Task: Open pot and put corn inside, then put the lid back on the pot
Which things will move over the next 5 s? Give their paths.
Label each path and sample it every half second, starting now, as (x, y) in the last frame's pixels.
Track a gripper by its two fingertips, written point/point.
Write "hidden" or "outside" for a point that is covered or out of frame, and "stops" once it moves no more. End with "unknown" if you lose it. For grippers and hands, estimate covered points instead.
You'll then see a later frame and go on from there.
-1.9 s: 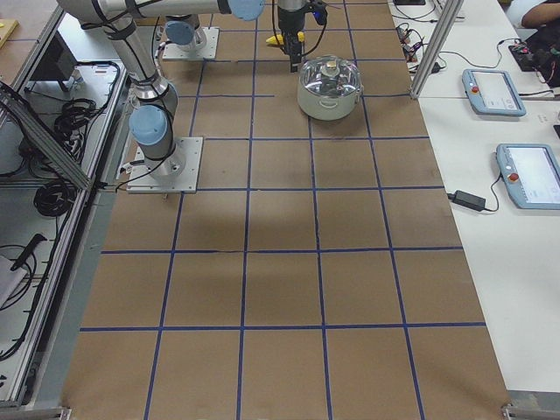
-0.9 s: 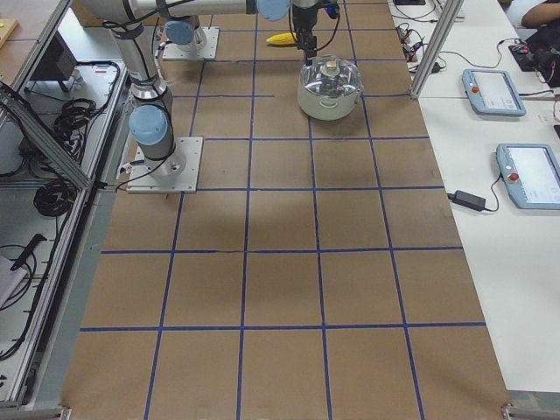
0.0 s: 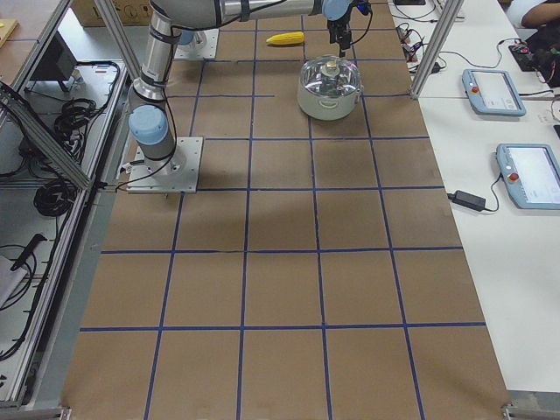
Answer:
glass pot lid: (330, 75) (330, 75) (330, 75) (330, 75) (330, 75) (330, 75) (334, 70) (341, 64) (348, 59) (354, 67) (358, 78)
robot's left gripper: outside outside outside outside outside outside outside outside outside/(295, 10) (292, 24)/(294, 35) (293, 32)/(295, 43)
robot's right gripper: (333, 44)/(342, 57) (331, 50)/(340, 62) (334, 52)/(339, 65) (331, 60)/(332, 72) (329, 62)/(331, 74) (329, 66)/(330, 74) (332, 63)/(333, 70) (340, 35)/(343, 42) (350, 44)/(354, 53) (354, 54)/(358, 63) (358, 64)/(361, 74)

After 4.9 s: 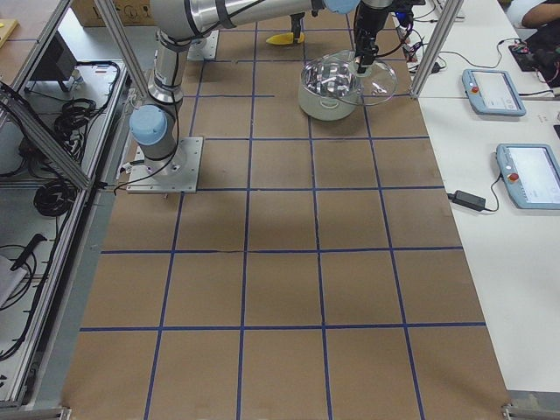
glass pot lid: (358, 78) (360, 81) (362, 84) (363, 87) (362, 87) (362, 88) (361, 89) (359, 86) (357, 83) (354, 80) (345, 78)
yellow corn cob: (285, 39) (296, 33) (306, 27) (317, 23) (329, 37) (332, 51) (330, 67) (330, 74) (330, 80) (330, 87) (330, 87)
robot's left gripper: (294, 31)/(295, 42) (294, 36)/(295, 41) (303, 28)/(304, 32) (323, 21)/(324, 24) (341, 31)/(341, 35) (346, 50)/(346, 53) (341, 65)/(341, 69) (339, 67)/(339, 76) (341, 58)/(341, 71) (337, 17)/(338, 29) outside
robot's right gripper: (357, 62)/(360, 72) (361, 68)/(363, 78) (363, 70)/(366, 80) (363, 72)/(366, 82) (363, 73)/(366, 83) (363, 73)/(365, 84) (362, 75)/(365, 85) (362, 75)/(365, 85) (362, 76)/(365, 86) (354, 63)/(357, 72) (342, 60)/(345, 68)

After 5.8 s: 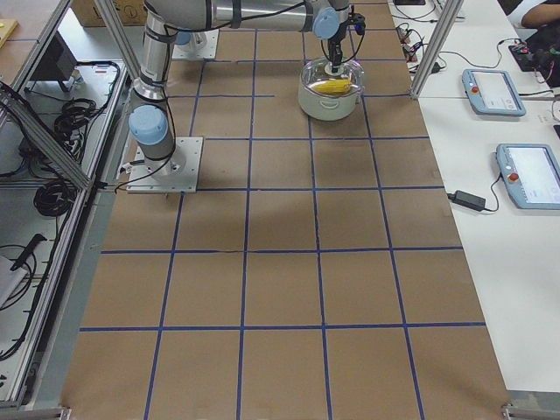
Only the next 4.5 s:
robot's right gripper: (333, 65)/(335, 72) (330, 65)/(332, 73) (330, 66)/(331, 74) (330, 67)/(332, 74) (331, 66)/(333, 73) (331, 66)/(333, 73) (330, 60)/(334, 73) (336, 56)/(340, 70) (344, 53)/(351, 70) (316, 46)/(322, 65)

